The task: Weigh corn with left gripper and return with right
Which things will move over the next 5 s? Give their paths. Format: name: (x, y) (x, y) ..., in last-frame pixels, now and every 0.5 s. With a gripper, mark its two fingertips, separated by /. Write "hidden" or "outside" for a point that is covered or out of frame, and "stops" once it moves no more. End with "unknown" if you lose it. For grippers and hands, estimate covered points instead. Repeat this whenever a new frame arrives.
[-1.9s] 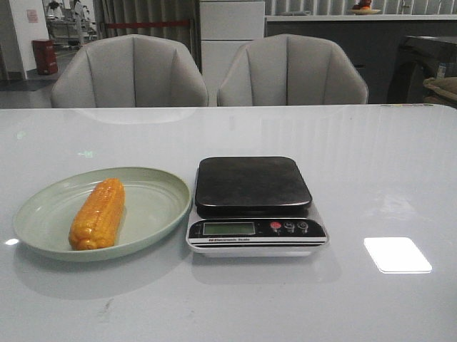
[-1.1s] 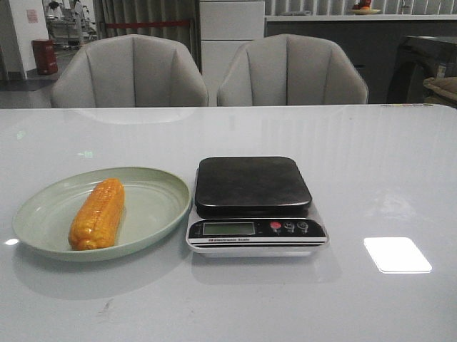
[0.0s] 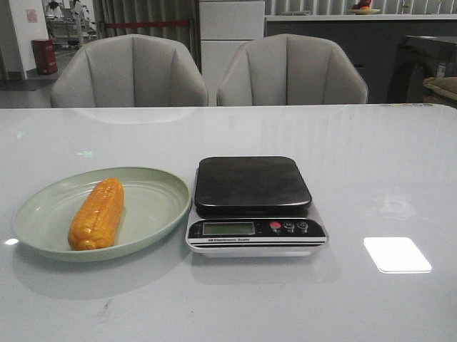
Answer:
orange corn cob: (98, 214) (98, 214) (98, 214) (113, 199) (139, 175) (165, 151) (239, 172) (245, 175) stops
robot's left gripper: outside outside outside (62, 183)/(112, 185) (95, 245)/(130, 247) (171, 170)/(196, 169) (237, 192)/(271, 190) (240, 171)/(280, 169) (166, 108)/(209, 106) outside/(33, 70) outside

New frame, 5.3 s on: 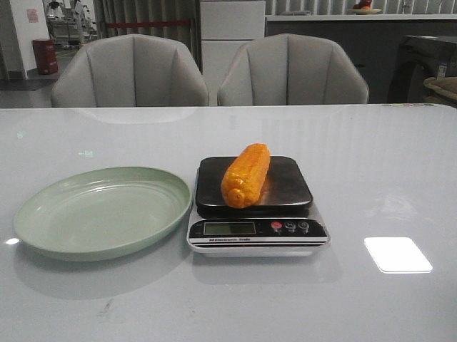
orange corn cob: (246, 176) (246, 176) (246, 176) (246, 176) (246, 176) (239, 173) (154, 179) (102, 202) (103, 214) stops
robot's right gripper: outside outside outside (307, 69)/(370, 76) (227, 145)/(283, 150) (215, 200)/(260, 207) (117, 162)/(159, 174) (62, 231)/(119, 239) (146, 132)/(204, 140) (251, 58)/(313, 61) (452, 14)/outside

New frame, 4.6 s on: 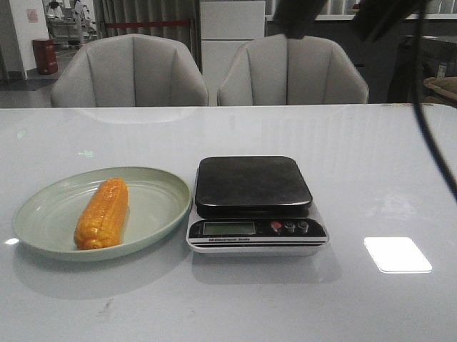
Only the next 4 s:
robot's right gripper: (286, 54)/(351, 57) outside outside outside outside outside outside outside outside

